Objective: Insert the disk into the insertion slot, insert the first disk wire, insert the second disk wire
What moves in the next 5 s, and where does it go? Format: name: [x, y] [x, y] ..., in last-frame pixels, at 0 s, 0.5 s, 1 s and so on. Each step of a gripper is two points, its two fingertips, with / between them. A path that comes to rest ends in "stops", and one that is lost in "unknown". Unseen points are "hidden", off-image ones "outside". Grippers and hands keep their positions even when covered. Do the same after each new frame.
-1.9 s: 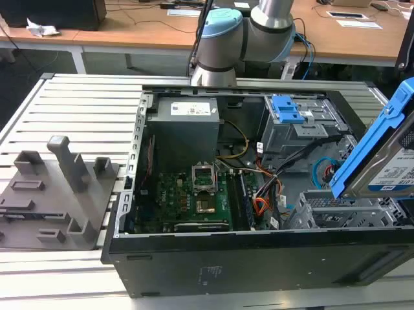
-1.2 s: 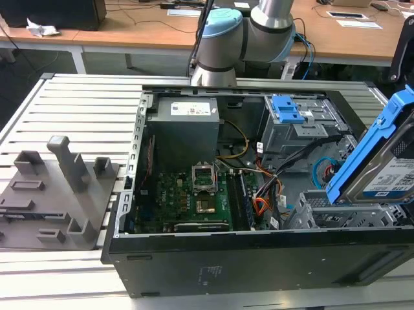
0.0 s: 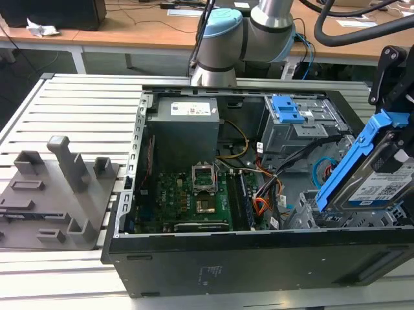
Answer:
hard disk in blue caddy: [389, 163] [382, 155] [379, 152] [376, 154] [372, 159] [368, 163] [363, 170] [359, 177] [349, 190] [334, 210] [332, 214]
gripper: [368, 151]/[380, 169] [361, 142]/[372, 159] [358, 139]/[368, 155] [355, 142]/[365, 158] [352, 145]/[362, 161] [350, 149]/[359, 165] [344, 157]/[353, 173] [340, 163]/[348, 179] [337, 167]/[345, 183] [336, 165]/[347, 185] [338, 170]/[344, 181]

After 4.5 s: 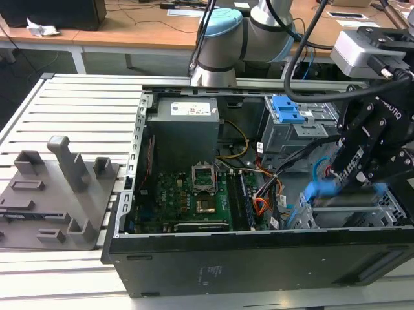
gripper: [336, 165]/[347, 185] [338, 170]/[344, 181] [341, 175]/[341, 175] [350, 176]/[351, 176] [346, 182]/[346, 183] [345, 184]/[345, 184] [345, 184]/[345, 184] [345, 184]/[346, 184] [343, 178]/[349, 190] [353, 179]/[359, 190] [365, 175]/[371, 186]

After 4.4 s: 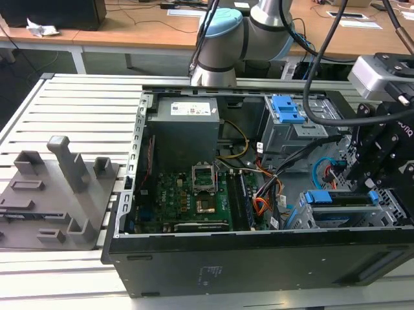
red and orange disk power wire: [330, 176] [330, 176] [330, 176] [330, 176] [330, 176] [330, 176] [330, 176] [331, 178] [333, 180] [334, 182] [336, 182]
gripper: [350, 179]/[356, 190] [365, 177]/[372, 189] [360, 167]/[366, 178] [351, 155]/[357, 165] [344, 156]/[350, 166] [337, 159]/[343, 168] [334, 162]/[339, 172] [336, 165]/[338, 169] [340, 172]/[342, 177] [346, 184]/[349, 188] [351, 185]/[354, 190]

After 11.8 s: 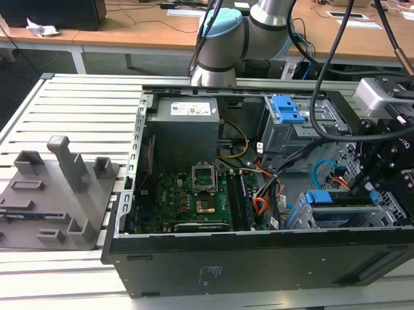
gripper: [354, 189]/[356, 193] [354, 184]/[360, 195] [364, 171]/[370, 182] [368, 166]/[375, 177] [370, 168]/[373, 174] [368, 171]/[369, 172] [361, 174]/[361, 174] [359, 174]/[360, 175] [359, 174]/[360, 175] [357, 171]/[362, 179] [354, 165]/[362, 179]

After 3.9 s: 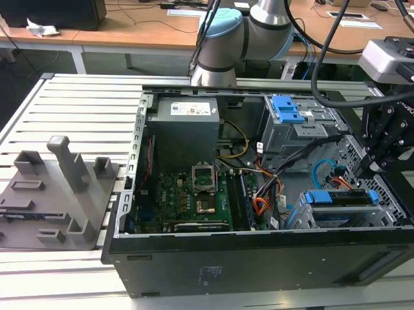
gripper: [359, 174]/[360, 175] [357, 171]/[362, 178] [354, 166]/[363, 180] [341, 159]/[348, 172] [328, 163]/[335, 176] [330, 164]/[337, 177] [331, 165]/[337, 176] [333, 169]/[335, 172] [335, 173]/[337, 176] [340, 181]/[342, 184] [342, 187]/[344, 190]

